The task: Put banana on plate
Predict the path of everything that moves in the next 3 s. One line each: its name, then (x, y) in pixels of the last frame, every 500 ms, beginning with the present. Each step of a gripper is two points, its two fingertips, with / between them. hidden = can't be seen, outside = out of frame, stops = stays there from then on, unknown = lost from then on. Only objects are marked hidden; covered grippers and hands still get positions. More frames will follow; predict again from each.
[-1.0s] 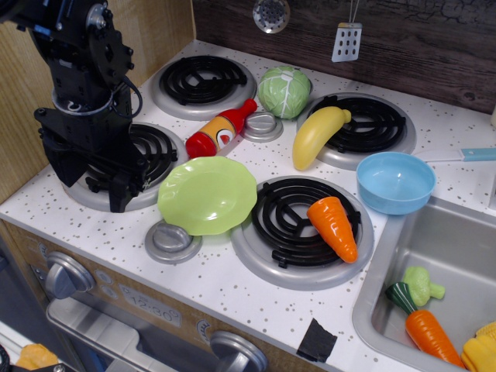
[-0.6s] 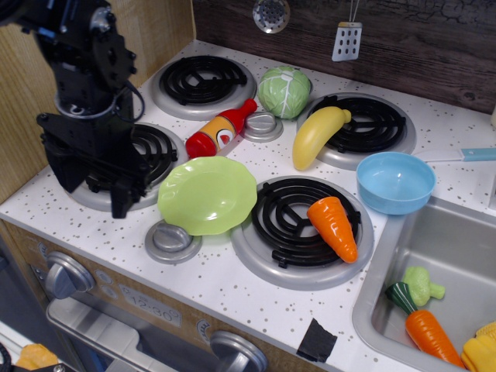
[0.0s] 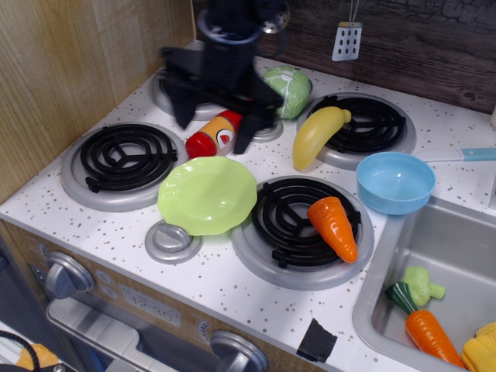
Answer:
yellow toy banana: (318, 135) (317, 134) (314, 127) (309, 127) (290, 113) (230, 136) (210, 175)
black robot gripper: (183, 128)/(239, 153) (245, 122)/(295, 146) (270, 130)/(312, 154) (278, 136)/(315, 158) (264, 126)/(295, 143) (205, 149)/(238, 165) (186, 188)/(222, 205)

